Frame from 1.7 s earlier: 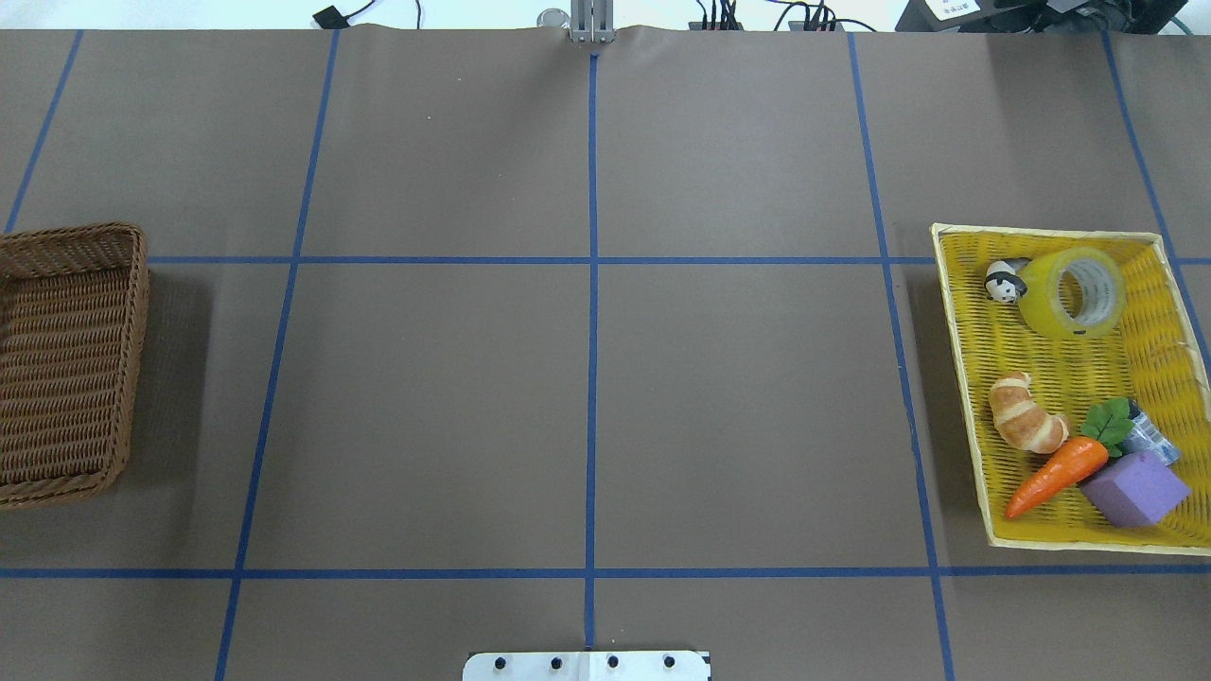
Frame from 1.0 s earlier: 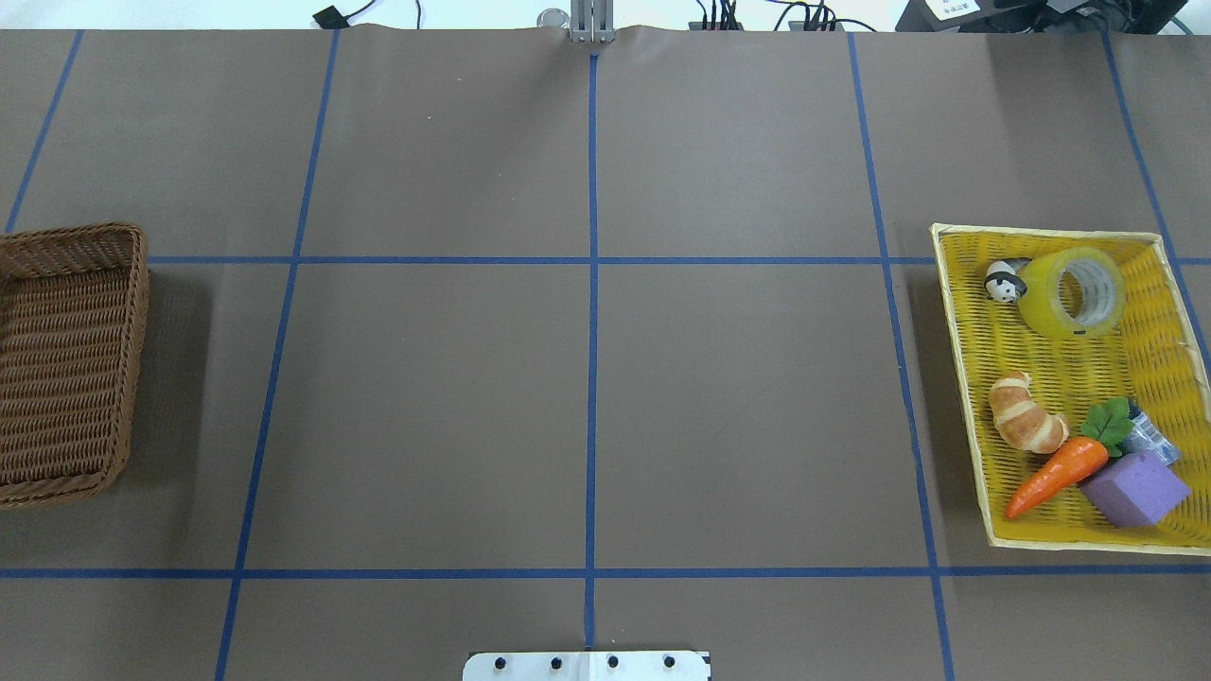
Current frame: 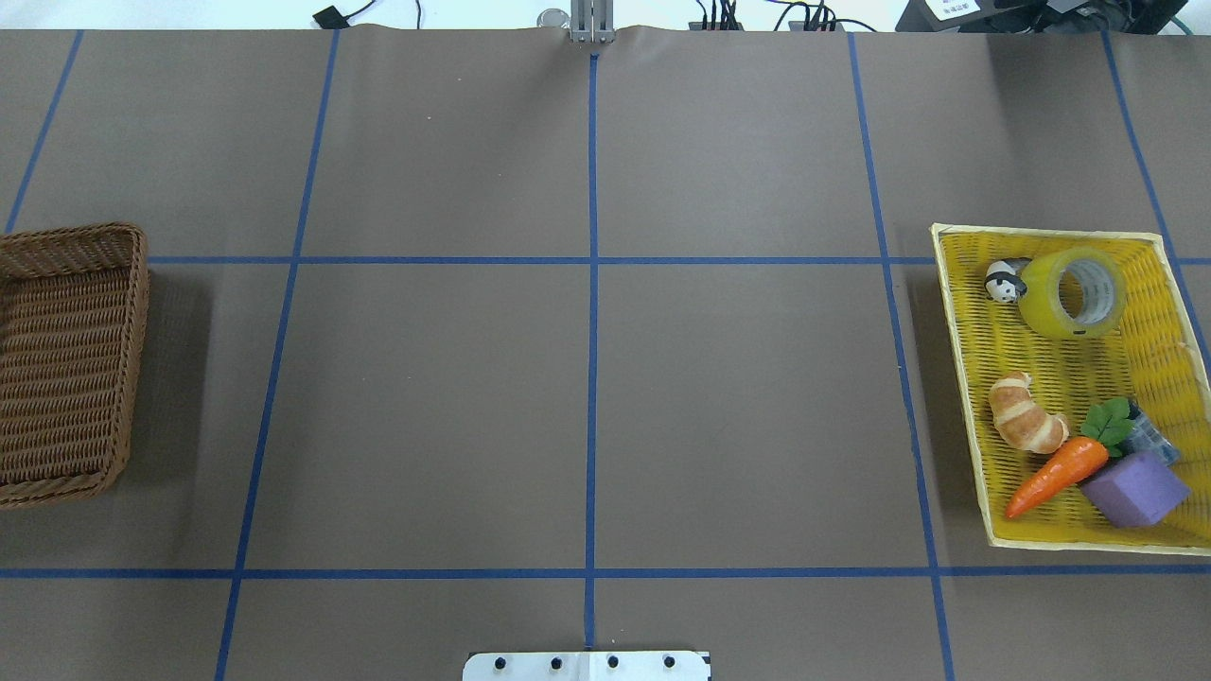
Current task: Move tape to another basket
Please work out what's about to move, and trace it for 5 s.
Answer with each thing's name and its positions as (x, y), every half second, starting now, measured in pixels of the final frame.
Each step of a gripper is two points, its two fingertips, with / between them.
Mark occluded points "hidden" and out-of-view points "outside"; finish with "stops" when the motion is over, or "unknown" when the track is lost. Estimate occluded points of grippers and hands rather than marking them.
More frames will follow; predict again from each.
yellow tape roll: (1071, 293) (1071, 293) (1071, 293) (1071, 293) (1071, 293) (1071, 293) (1069, 294) (1067, 292) (1078, 252) (1004, 197) (853, 176)
robot's right gripper: outside (1123, 217)/(1172, 180) (1091, 247)/(1133, 209) (1094, 271)/(1135, 234) (1090, 290)/(1130, 253) (1084, 297)/(1121, 262) (1081, 296)/(1104, 274) (1083, 280)/(1091, 271) (1100, 247)/(1107, 240) (1038, 185)/(1047, 182) (872, 175)/(885, 175)

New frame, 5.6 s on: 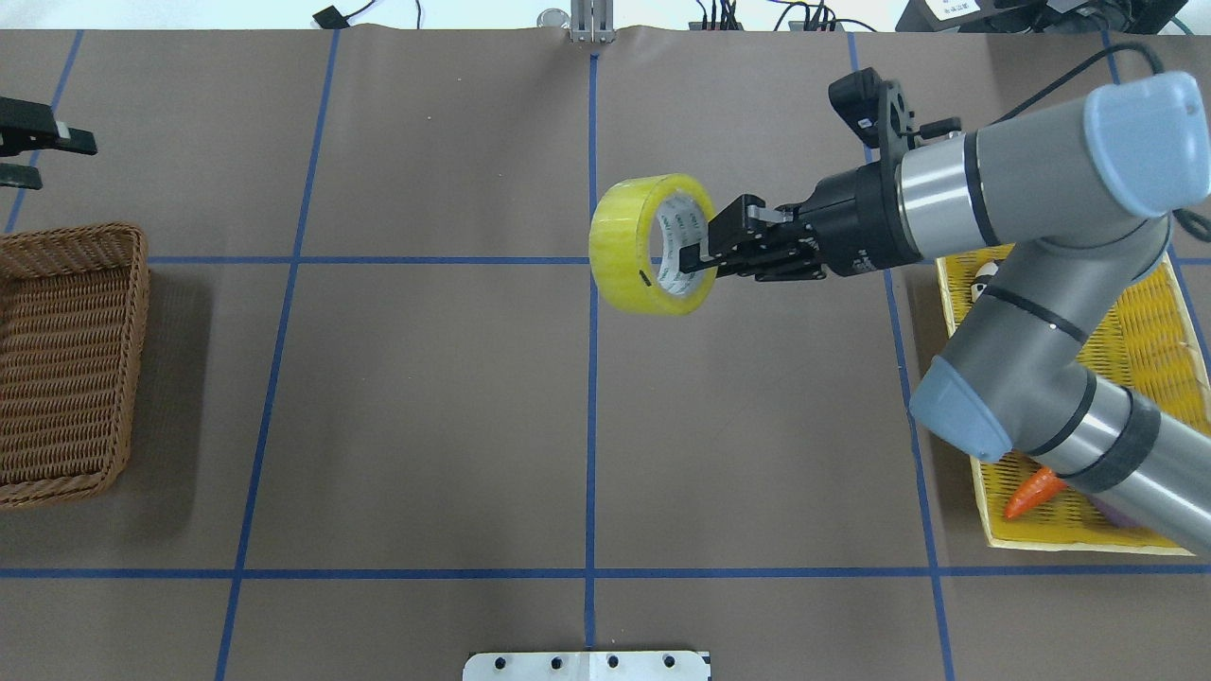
yellow tape roll: (653, 244) (590, 304) (549, 352) (523, 377) (508, 390) (505, 392) (505, 392) (505, 393) (505, 391) (504, 390) (497, 402)
robot's left gripper: (45, 177)/(94, 144) (206, 207)/(236, 136) (302, 245)/(318, 168) (399, 298)/(388, 206) (440, 333)/(415, 236) (442, 338)/(416, 240) (458, 351)/(432, 253) (483, 374)/(462, 285) (496, 388)/(481, 320) (495, 390)/(481, 330) (494, 379)/(489, 354)
robot's right gripper: (684, 262)/(697, 268) (618, 325)/(629, 335) (572, 375)/(583, 385) (554, 407)/(565, 416) (538, 411)/(549, 420) (537, 413)/(548, 423) (538, 414)/(549, 423) (538, 414)/(549, 424) (538, 413)/(549, 422) (539, 414)/(550, 424) (533, 399)/(560, 427)

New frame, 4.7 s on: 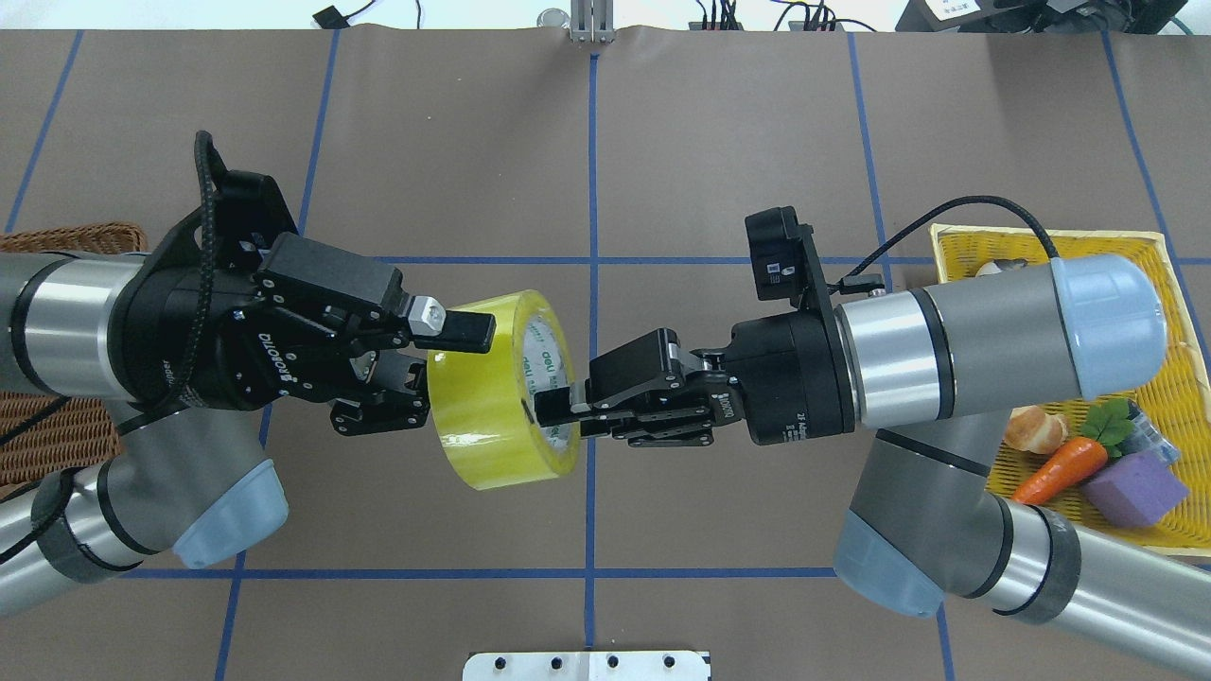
yellow tape roll: (503, 390) (493, 409) (488, 411) (407, 287) (278, 212) (132, 201) (67, 221) (8, 238) (0, 298) (9, 341) (64, 352)
robot's left gripper: (495, 389)/(483, 335) (492, 381)/(487, 357) (486, 379)/(481, 356) (412, 258)/(411, 238) (290, 180)/(298, 166) (156, 194)/(166, 186) (63, 216)/(74, 213) (0, 236)/(14, 238) (10, 315)/(25, 318) (31, 356)/(47, 359) outside/(57, 355)
robot's right gripper: (537, 411)/(551, 423) (536, 385)/(576, 429) (578, 346)/(618, 398) (708, 240)/(742, 285) (854, 150)/(889, 184) (952, 112)/(997, 125) (1044, 87)/(1103, 77) (1125, 117)/(1190, 89) (1163, 164)/outside (1170, 178)/outside (1169, 187)/outside

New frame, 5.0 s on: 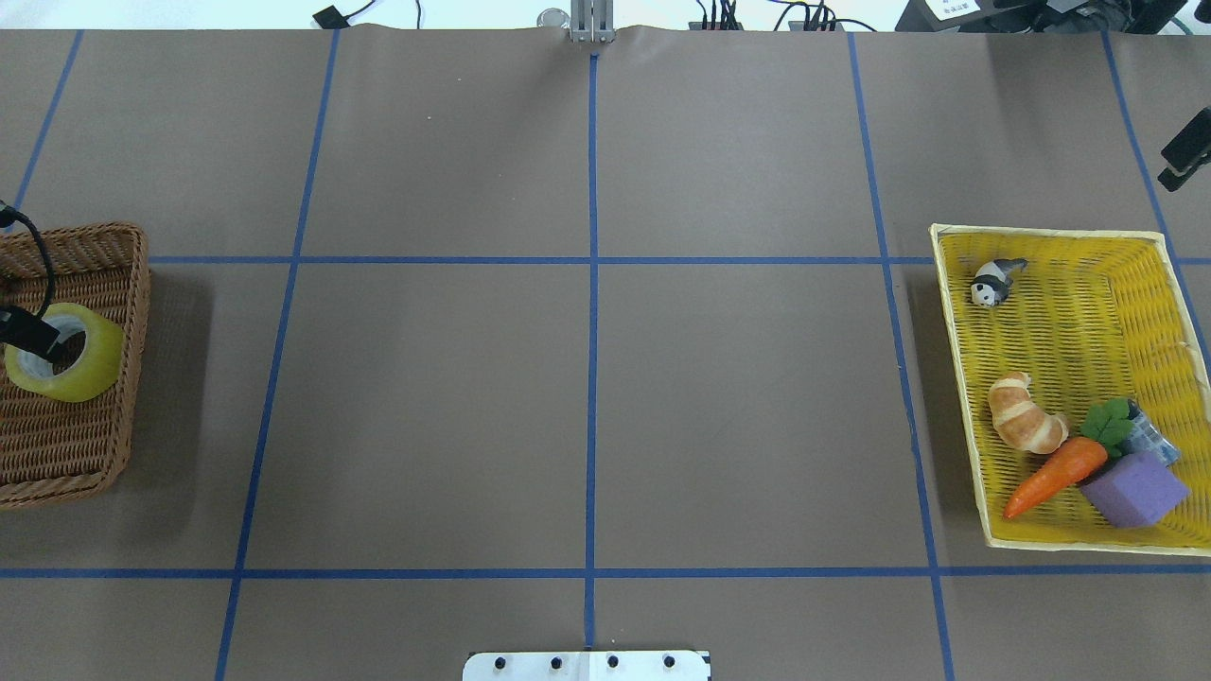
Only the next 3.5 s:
robot's left gripper: outside/(57, 355) outside outside outside outside outside outside outside
robot's right gripper: (1169, 187)/outside (1187, 224)/outside (1205, 252)/outside outside outside stops

